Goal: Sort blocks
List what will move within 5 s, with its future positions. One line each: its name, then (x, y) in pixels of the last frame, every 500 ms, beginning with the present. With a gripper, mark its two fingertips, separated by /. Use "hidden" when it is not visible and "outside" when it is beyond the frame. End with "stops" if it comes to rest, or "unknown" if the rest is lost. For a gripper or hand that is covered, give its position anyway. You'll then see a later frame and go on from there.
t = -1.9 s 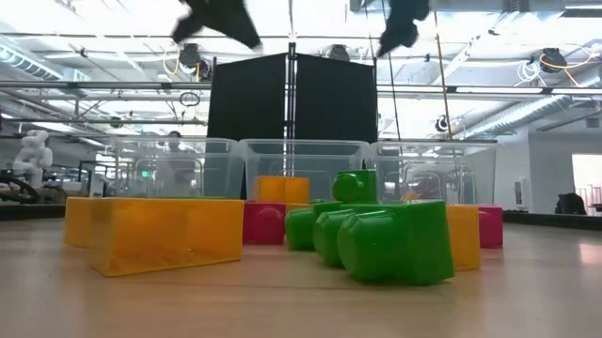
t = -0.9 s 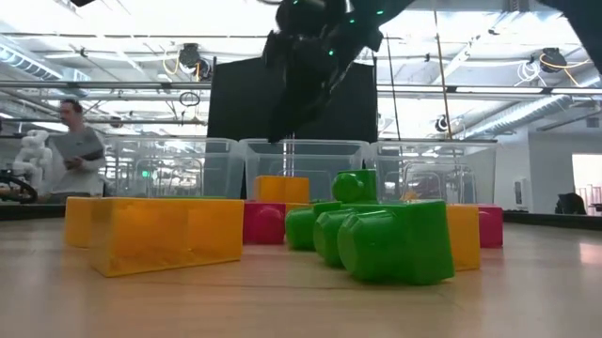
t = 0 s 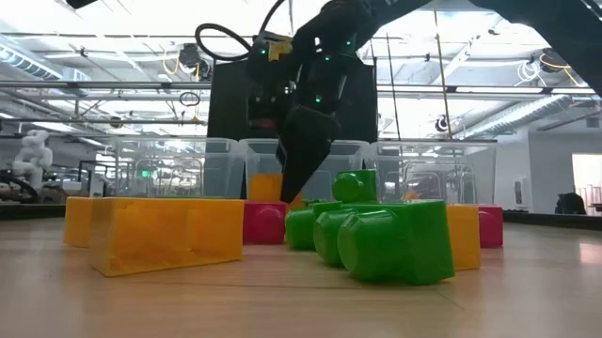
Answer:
orange block: (276, 190) (264, 177) (258, 104) (334, 100) (385, 113) (423, 141) (448, 178) (451, 199) stops
robot's right gripper: (284, 204)/(282, 205) (278, 189)/(278, 191) (255, 94)/(257, 98) (344, 97)/(346, 99) (393, 113)/(396, 114) (433, 138)/(436, 139) (444, 158)/(450, 158) (386, 80)/(394, 90) (298, 39)/(297, 55) (261, 131)/(256, 134) (279, 188)/(266, 185)

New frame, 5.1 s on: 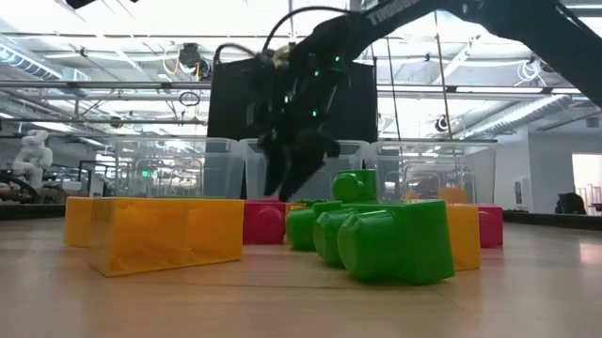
orange block: (292, 219) (292, 219) (285, 196) (296, 103) (380, 87) (399, 142) (398, 191) (396, 200) stops
robot's right gripper: (279, 200)/(266, 195) (289, 223)/(280, 216) (268, 193)/(268, 193) (295, 86)/(295, 86) (375, 86)/(375, 86) (394, 141)/(394, 141) (397, 143)/(397, 144) (371, 49)/(370, 62) (353, 107)/(358, 119) (344, 146)/(355, 159) (347, 202)/(365, 209)

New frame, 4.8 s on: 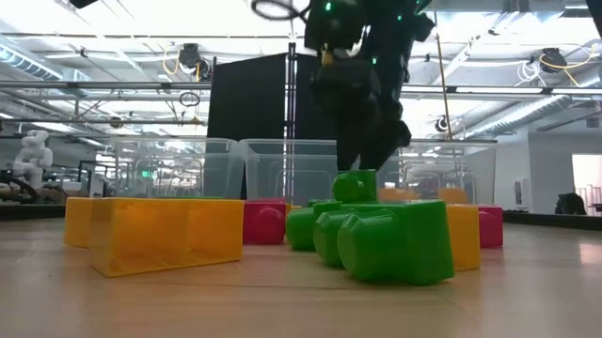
long green block: (362, 217) (362, 217) (357, 200) (272, 109) (227, 81) (203, 94) (220, 122) (193, 192) hidden hidden hidden
robot's right gripper: (343, 172)/(361, 184) (361, 240)/(377, 239) (357, 224)/(367, 226) (250, 95)/(261, 105) (212, 62)/(221, 73) (194, 84)/(203, 92) (206, 113)/(216, 119) (200, 111)/(218, 122) (259, 39)/(268, 49) (350, 50)/(347, 67) (361, 94)/(345, 110)

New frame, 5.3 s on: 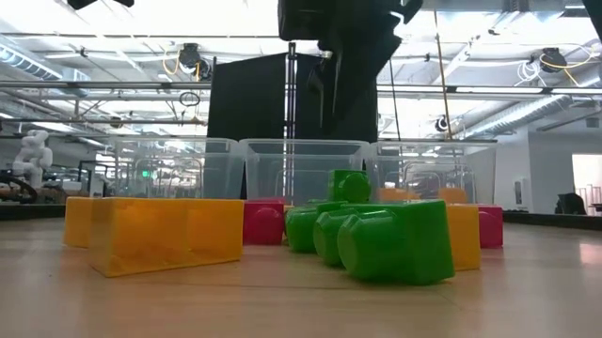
small green block: (350, 186) (350, 186) (350, 186) (350, 186) (350, 186) (350, 187) (298, 133) (245, 79) (214, 86) (209, 122) (215, 180)
robot's right gripper: (338, 115)/(326, 131) (340, 124)/(329, 140) (344, 133)/(329, 152) (354, 170)/(339, 182) (348, 190)/(338, 197) (342, 193)/(338, 195) (324, 160)/(323, 163) (239, 62)/(246, 67) (206, 70)/(215, 75) (201, 108)/(210, 114) (200, 124)/(216, 132)

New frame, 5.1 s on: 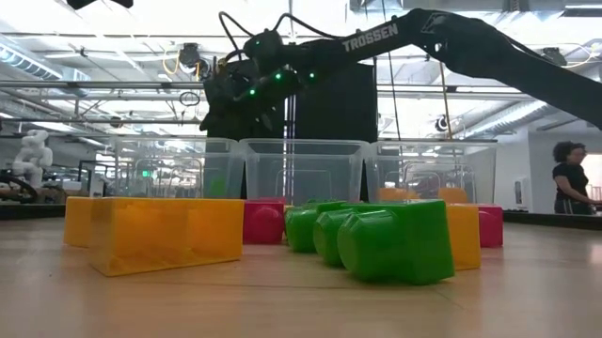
robot's right gripper: (200, 123)/(216, 132) (271, 39)/(279, 48) (334, 121)/(340, 128) (313, 184)/(328, 186) (314, 218)/(330, 218) (315, 223)/(328, 223) (316, 220)/(317, 221) (282, 137)/(285, 139) (290, 179)/(291, 176) (299, 212)/(303, 204) (300, 210)/(305, 205)

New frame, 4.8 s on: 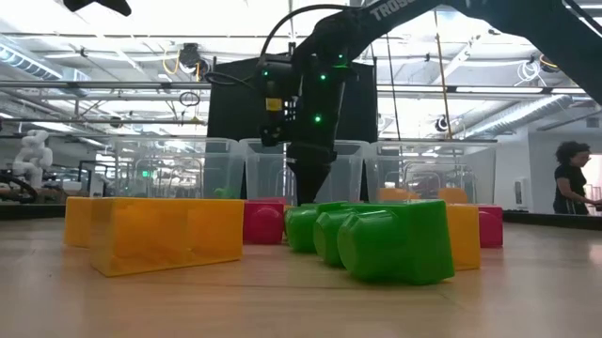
small green block: (309, 213) hidden hidden (510, 217) stops
small green block: hidden hidden hidden (343, 214) (343, 214) (343, 214) (343, 214) (324, 191) (234, 82) (228, 95) (221, 109)
robot's right gripper: (300, 211)/(305, 204) (301, 207)/(303, 205) (311, 203)/(311, 203) (323, 149)/(332, 152) (323, 176)/(350, 179) (331, 216)/(356, 211) (339, 228)/(349, 227) (316, 195)/(326, 197) (224, 79)/(232, 88) (220, 82)/(227, 89) (206, 100)/(214, 107)

